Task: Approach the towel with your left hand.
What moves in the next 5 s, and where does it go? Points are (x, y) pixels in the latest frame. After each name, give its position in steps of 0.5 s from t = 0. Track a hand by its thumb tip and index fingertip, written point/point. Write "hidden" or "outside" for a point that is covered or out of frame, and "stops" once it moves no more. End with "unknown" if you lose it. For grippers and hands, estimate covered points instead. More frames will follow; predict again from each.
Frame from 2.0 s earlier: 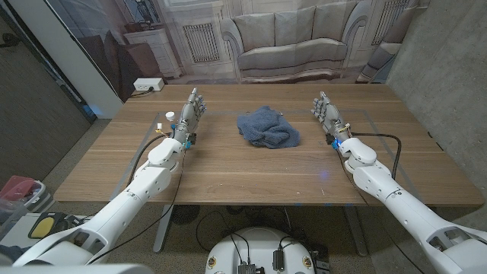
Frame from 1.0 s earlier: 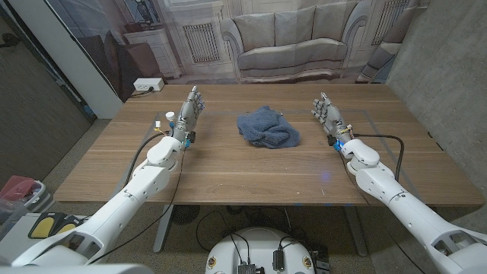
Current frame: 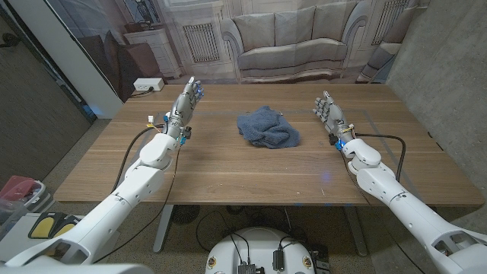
left robot hand: (193, 78)/(199, 82) (193, 76)/(199, 79) (194, 75)/(199, 75) (194, 74)/(199, 72) (199, 74)/(203, 70) (204, 75)/(206, 69) (209, 76)/(208, 68) (213, 78)/(210, 68) (220, 81)/(211, 68) (224, 82)/(214, 66) (227, 81)/(216, 66)

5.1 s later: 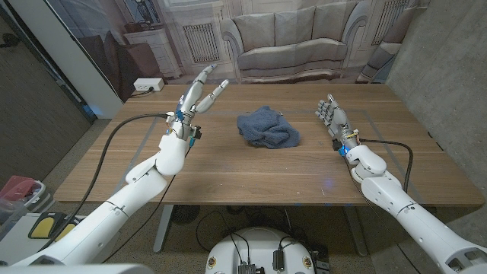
left robot hand: (228, 81)/(216, 65) (233, 81)/(220, 64) (239, 80)/(226, 63) (244, 81)/(231, 64) (249, 84)/(236, 66) (252, 87)/(239, 68) (254, 90)/(243, 71) (259, 94)/(249, 74) (264, 96)/(254, 77) (269, 100)/(260, 80) (274, 102)/(265, 83)

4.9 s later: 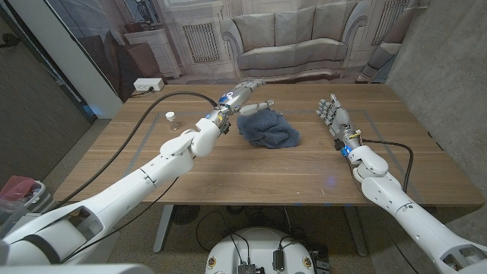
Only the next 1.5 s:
left robot hand: (274, 102)/(265, 82) (275, 105)/(267, 86) (276, 108)/(268, 89) (276, 110)/(267, 92)

